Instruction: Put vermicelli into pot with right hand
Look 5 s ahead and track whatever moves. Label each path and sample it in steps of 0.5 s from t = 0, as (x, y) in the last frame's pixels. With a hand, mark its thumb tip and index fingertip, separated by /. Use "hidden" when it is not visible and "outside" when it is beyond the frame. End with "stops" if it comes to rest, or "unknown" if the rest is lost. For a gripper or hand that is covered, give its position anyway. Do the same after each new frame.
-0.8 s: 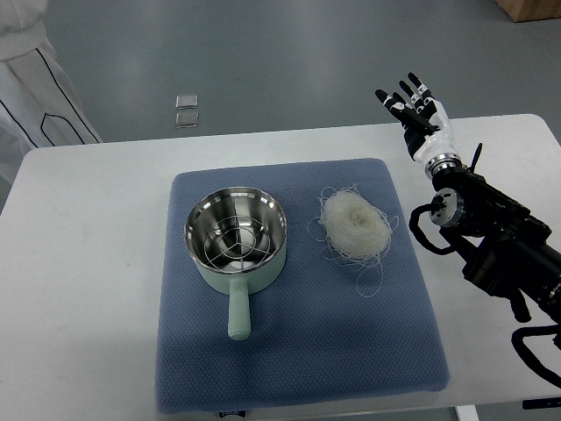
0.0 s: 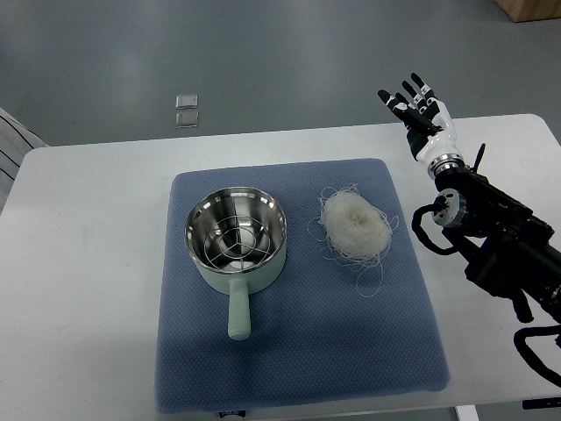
right robot hand: (380, 93)/(414, 75) (382, 92)/(416, 75) (382, 116)/(401, 88) (380, 156)/(374, 110) (378, 196)/(347, 132) (374, 215)/(338, 157) (370, 234)/(330, 181) (366, 249)/(324, 201) (364, 247)/(328, 203) (362, 244)/(333, 206) (358, 238)/(337, 209)

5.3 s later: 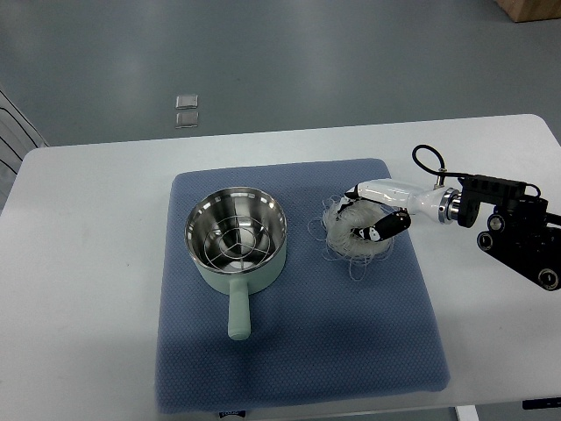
white vermicelli bundle: (357, 228) (356, 222) (355, 192) (345, 137) (296, 153) (240, 182) (233, 209) (237, 234) stops
right robot hand: (354, 232)/(338, 210) (350, 217)/(337, 196) (348, 183)/(338, 163) (338, 127)/(327, 105) (287, 142)/(276, 119) (229, 172)/(216, 148) (221, 197)/(209, 174) (235, 209)/(204, 171) (247, 200)/(213, 148) (301, 124)/(303, 70) (351, 92)/(374, 52)

